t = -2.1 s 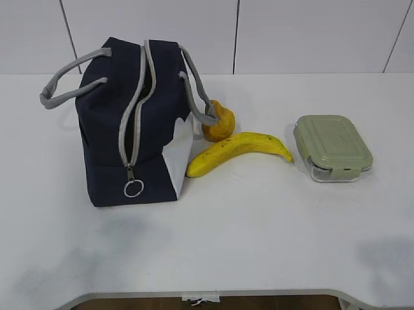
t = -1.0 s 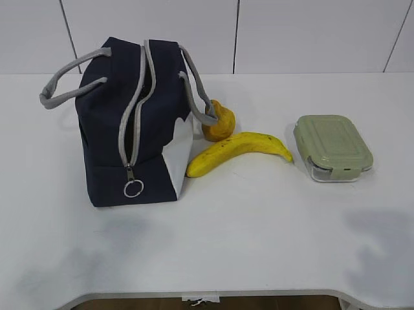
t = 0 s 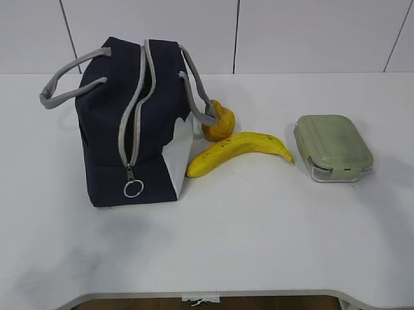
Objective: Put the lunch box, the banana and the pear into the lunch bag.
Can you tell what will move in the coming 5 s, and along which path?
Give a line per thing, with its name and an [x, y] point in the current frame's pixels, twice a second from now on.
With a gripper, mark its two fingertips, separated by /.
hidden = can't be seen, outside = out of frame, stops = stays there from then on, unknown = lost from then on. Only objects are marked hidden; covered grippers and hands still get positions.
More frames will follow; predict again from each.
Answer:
green-lidded lunch box: [333, 148] [333, 148] [333, 148] [333, 148] [333, 148] [333, 148] [325, 148] [318, 147] stops
robot's right gripper: outside outside outside [398, 130]/[413, 144] [385, 126]/[401, 145] [361, 130]/[375, 148] [335, 136]/[347, 154] [331, 137]/[344, 155] [326, 137]/[338, 155] [326, 138]/[335, 152] [326, 138]/[334, 150]

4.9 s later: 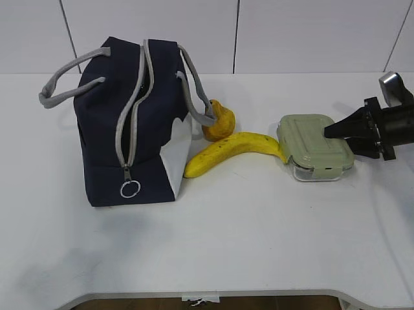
navy lunch bag: [131, 124] [131, 123] [131, 123] [131, 123] [131, 123] [131, 123] [132, 123] [134, 115] [133, 115] [131, 112] [135, 109]
green-lidded lunch box: [316, 147] [317, 143] [327, 123] [325, 82] [280, 59] [251, 32] [251, 32] [246, 32] [187, 40] [174, 59] [182, 84]
robot's left gripper: outside outside outside outside outside [18, 140]/[40, 131] [83, 116]/[105, 115] [106, 106]/[107, 106] [101, 82]/[102, 82] [104, 77]/[104, 77] [114, 68]/[114, 68]
robot's right gripper: [326, 139]/[334, 150] [329, 133]/[338, 146] [338, 111]/[348, 124] [350, 62]/[360, 78] [286, 41]/[296, 59] [260, 9]/[270, 30] [259, 9]/[270, 30] [258, 9]/[268, 30] [197, 11]/[211, 33] [187, 45]/[201, 63] [195, 71]/[209, 87]

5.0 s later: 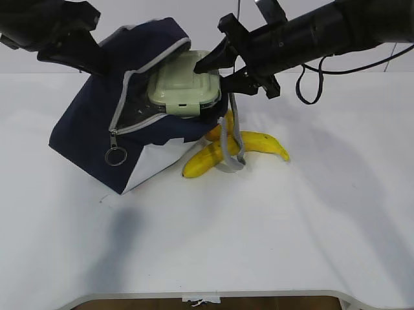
navy lunch bag: [135, 108] [135, 111] [133, 121] [132, 134] [133, 134] [131, 134] stops
green-lidded lunch box: [184, 83] [161, 90] [152, 113] [151, 129] [151, 130] [142, 135] [136, 136] hidden hidden hidden hidden
robot's left gripper: [112, 69]/[112, 69] [128, 66]/[128, 66] [119, 85]/[119, 85] [117, 113]/[117, 113] [117, 114]/[117, 113] [116, 114]/[116, 114] [113, 116]/[113, 116] [111, 118]/[111, 118] [101, 128]/[101, 128] stops
robot's right gripper: [195, 72]/[209, 87] [163, 63]/[178, 80] [161, 99]/[176, 112] [165, 117]/[180, 127] [164, 119]/[185, 129] [184, 97]/[210, 99] [228, 82]/[254, 74] [256, 110]/[278, 95] [254, 116]/[267, 97] [250, 137]/[259, 118] [244, 148]/[254, 129]

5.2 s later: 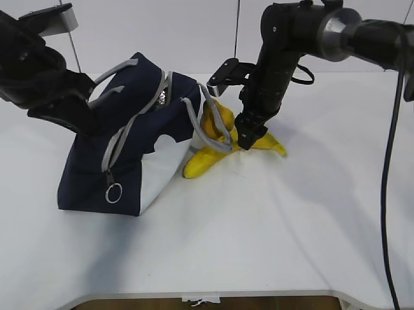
navy lunch bag: [129, 137] [128, 137] [127, 137] [126, 136] [124, 136] [120, 134] [115, 132] [114, 131] [115, 131] [116, 131] [118, 129]
yellow banana: [233, 148] [230, 148] [228, 149] [228, 149] [227, 143] [226, 131] [224, 118] [235, 94] [255, 63] [274, 31] [256, 20]
robot's left gripper: [99, 130]/[99, 130] [99, 130]/[99, 130] [99, 130]/[99, 130] [99, 130]/[99, 130] [99, 130]/[99, 130] [99, 130]/[99, 130] [99, 128]/[99, 128] [99, 128]/[99, 128] [98, 117]/[98, 117] [91, 106]/[91, 106] [91, 102]/[91, 102]
robot's right gripper: [242, 147]/[251, 130] [244, 147]/[252, 133] [246, 147]/[252, 136] [244, 151]/[257, 133] [244, 155]/[257, 137] [247, 155]/[255, 144] [246, 137]/[253, 128] [266, 97]/[274, 87] [316, 48]/[327, 35] [338, 35]/[354, 25] [239, 45]/[256, 49]

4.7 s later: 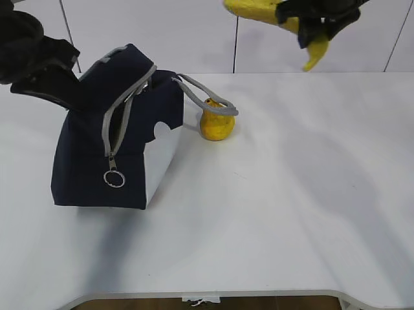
navy lunch bag: [116, 130] [119, 127] [121, 124] [123, 121] [124, 121] [125, 120] [126, 118] [126, 118] [125, 117] [125, 117] [121, 122]
yellow banana: [283, 17] [235, 22] [187, 27] [149, 34] [152, 50] [154, 66] [157, 77] [153, 85] [156, 82] [153, 83] hidden
robot's left gripper: [90, 105]/[90, 105] [91, 102]/[92, 102] [100, 89]/[100, 89] [104, 75]/[104, 75] [104, 70]/[104, 70] stops
robot's right gripper: [301, 44]/[318, 38] [200, 22]/[216, 33] [158, 37]/[170, 53] [141, 66]/[152, 81] [146, 92]/[157, 106] [148, 99]/[163, 116] [148, 89]/[169, 109] [139, 100]/[162, 118] [149, 96]/[175, 110] [138, 91]/[172, 109] [147, 73]/[183, 89]

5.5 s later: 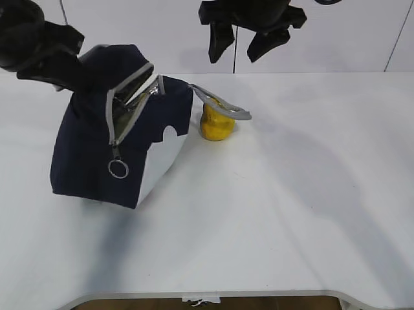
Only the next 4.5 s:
navy lunch bag: [117, 127] [109, 140] [106, 143] [104, 144] [103, 144] [103, 144] [103, 144] [103, 143] [103, 141] [105, 135]
yellow pear: [217, 121] [217, 121] [217, 121] [217, 121] [217, 121] [218, 121] [219, 120] [223, 112] [228, 45] [152, 55]
robot's left gripper: [93, 86]/[93, 86] [69, 115]/[70, 115] [56, 127]/[56, 127] [56, 128]/[56, 128] [56, 128]/[56, 128] [54, 128]/[54, 128] [53, 128]/[54, 128] [53, 128]/[54, 128] [55, 118]/[55, 118] [62, 97]/[62, 97]
robot's right gripper: [219, 58]/[252, 58] [242, 67]/[274, 62] [227, 81]/[256, 77] [207, 90]/[233, 88] [203, 100]/[228, 96] [204, 109]/[228, 105] [211, 107]/[223, 105] [216, 99]/[226, 97] [224, 23]/[236, 23] [157, 23]/[168, 30]

